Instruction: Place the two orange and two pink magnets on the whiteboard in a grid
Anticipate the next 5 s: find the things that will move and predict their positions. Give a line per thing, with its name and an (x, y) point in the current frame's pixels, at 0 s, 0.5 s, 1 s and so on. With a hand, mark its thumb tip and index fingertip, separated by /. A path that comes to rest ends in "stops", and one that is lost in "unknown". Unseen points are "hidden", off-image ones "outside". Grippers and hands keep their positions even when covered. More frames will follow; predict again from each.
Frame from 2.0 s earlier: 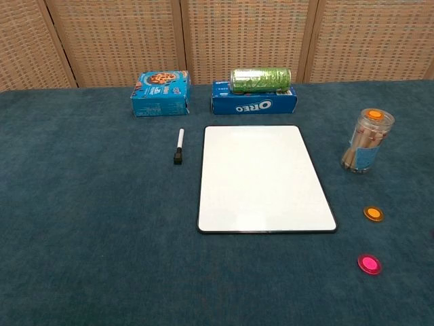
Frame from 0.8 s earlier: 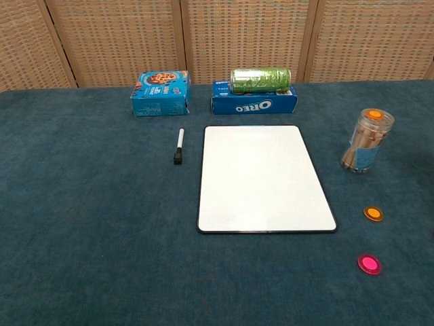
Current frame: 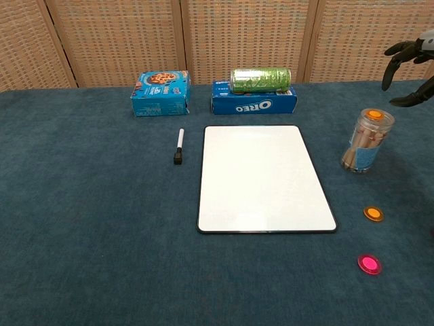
orange round magnet: (374, 115) (374, 115) (374, 115) (373, 114) (361, 110) (330, 101) (272, 119) (231, 151) (229, 164) (229, 169) (229, 169)
five-fingered robot hand: (391, 102)/(384, 89) (383, 111)/(377, 98) (377, 116)/(372, 103) (373, 118)/(368, 107) (359, 115)/(354, 105) (328, 105)/(325, 95) (270, 125)/(266, 114) (251, 154)/(240, 131) (305, 157)/(275, 106) (395, 200)/(350, 143) (380, 209)/(361, 179)

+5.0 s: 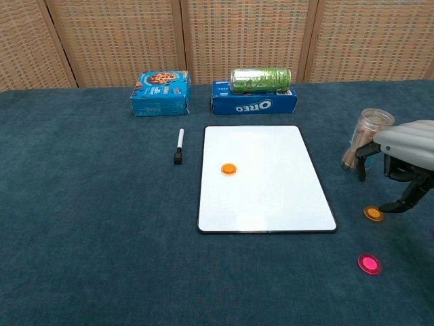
orange round magnet: (374, 213) (374, 213) (374, 213) (374, 213) (374, 213) (375, 215) (349, 196) (285, 171) (278, 165) (277, 170) (277, 170)
five-fingered robot hand: (380, 209)/(361, 179) (379, 213)/(364, 191) (380, 223)/(364, 198) (382, 221)/(368, 200) (378, 223)/(367, 205) (381, 224)/(372, 206) (355, 205)/(347, 187) (290, 179)/(285, 163) (285, 166)/(278, 150) (310, 170)/(298, 151) (400, 215)/(381, 192)

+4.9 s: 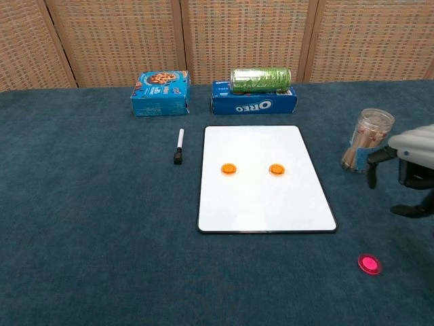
pink round magnet: hidden hidden hidden hidden hidden hidden hidden (410, 218) (315, 182) (236, 189) (230, 192)
five-fingered robot hand: (392, 209)/(372, 187) (433, 236)/(420, 214) (433, 245)/(428, 221) (433, 247)/(430, 224) (433, 247)/(427, 225) (433, 248)/(432, 228) (433, 249)/(433, 230) (414, 228)/(401, 210) (318, 191)/(308, 174) (237, 198)/(230, 180) (255, 199)/(239, 173)

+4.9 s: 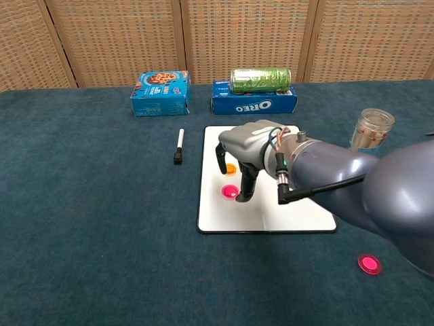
pink round magnet: (370, 264) (370, 264) (370, 264) (370, 264) (370, 264) (370, 264) (372, 268) (364, 263) (325, 210) (281, 189) (285, 189)
five-fingered robot hand: (238, 199)/(224, 173) (321, 200)/(298, 173) (385, 253)/(355, 221) (383, 272)/(361, 245) (377, 278)/(359, 255) (378, 278)/(361, 255) (380, 280)/(364, 257) (372, 274)/(357, 252) (330, 221)/(319, 202) (285, 198)/(279, 181) (288, 198)/(283, 182)

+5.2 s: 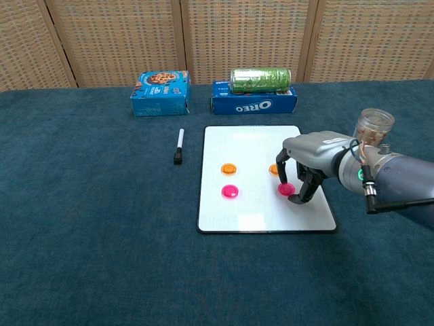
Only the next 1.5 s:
five-fingered robot hand: (290, 198)/(284, 183) (292, 196)/(285, 181) (290, 196)/(279, 179) (308, 157)/(293, 134)

